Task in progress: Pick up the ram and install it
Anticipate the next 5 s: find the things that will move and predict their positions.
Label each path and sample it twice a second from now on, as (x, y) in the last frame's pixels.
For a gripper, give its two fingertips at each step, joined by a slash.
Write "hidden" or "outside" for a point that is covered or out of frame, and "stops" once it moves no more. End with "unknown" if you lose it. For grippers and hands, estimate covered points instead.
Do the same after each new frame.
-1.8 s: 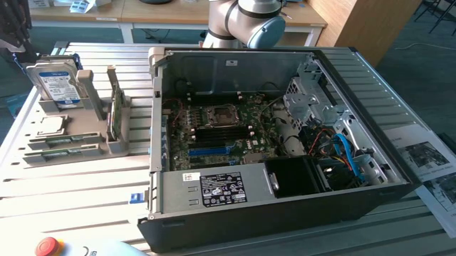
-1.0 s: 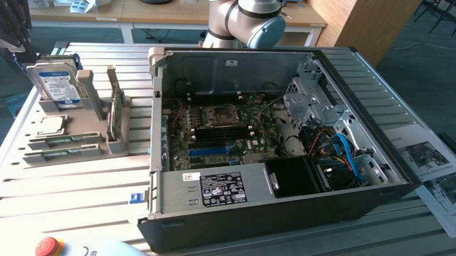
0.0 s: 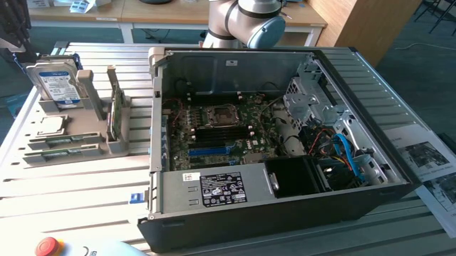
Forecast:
gripper: (31, 63)/(31, 63) (31, 63)/(31, 63) (31, 63)/(31, 63) (30, 64)/(30, 64) (29, 66)/(29, 66) (29, 67)/(29, 67) (30, 69)/(30, 69) (32, 73)/(32, 73) (35, 78)/(35, 78) (37, 82)/(37, 82) (37, 82)/(37, 82)

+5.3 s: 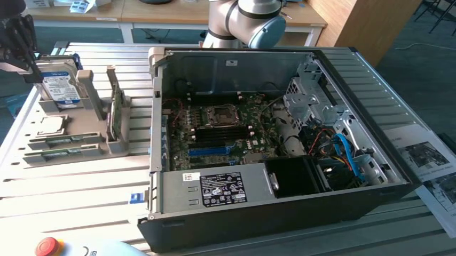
gripper: (37, 82)/(37, 82) (37, 82)/(37, 82) (37, 82)/(37, 83) (39, 79)/(36, 86) (39, 79)/(36, 86) (40, 80)/(37, 88) (42, 84)/(39, 92) (44, 88)/(41, 95) (46, 91)/(44, 99) (49, 95)/(46, 102) (51, 99)/(49, 106)

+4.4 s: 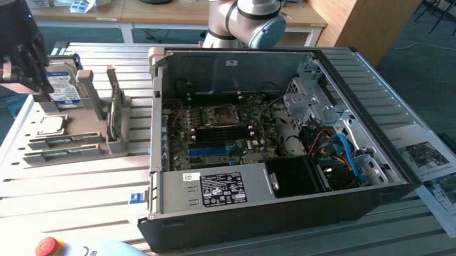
gripper: (48, 94)/(46, 102) (50, 98)/(48, 105) (52, 101)/(50, 109) (52, 101)/(50, 109) (52, 102)/(49, 110) (51, 104)/(49, 112) (50, 107)/(48, 114) (49, 109)/(47, 116) (49, 111)/(46, 118) stops

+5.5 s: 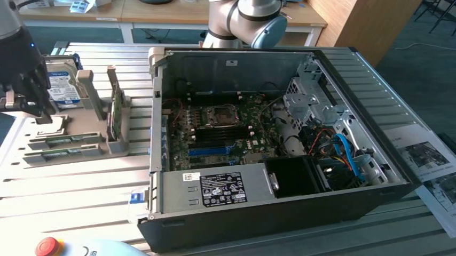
gripper: (50, 115)/(47, 123) (51, 117)/(49, 125) (53, 119)/(50, 127) (54, 121)/(52, 129) (55, 123)/(53, 131) (55, 123)/(53, 131) (55, 124)/(52, 132) (55, 125)/(53, 133) (56, 127)/(54, 135) (58, 129)/(55, 137) (59, 131)/(57, 139)

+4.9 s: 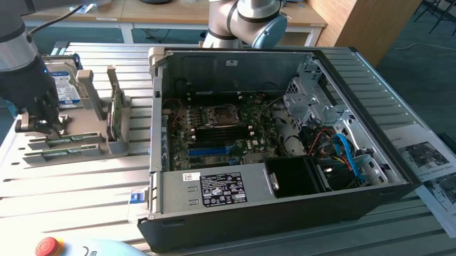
gripper: (59, 131)/(56, 139) (59, 132)/(57, 140) (59, 132)/(57, 140) (59, 133)/(57, 141) (59, 134)/(57, 142) (61, 136)/(59, 144) (62, 139)/(60, 146) (63, 140)/(62, 148) stops

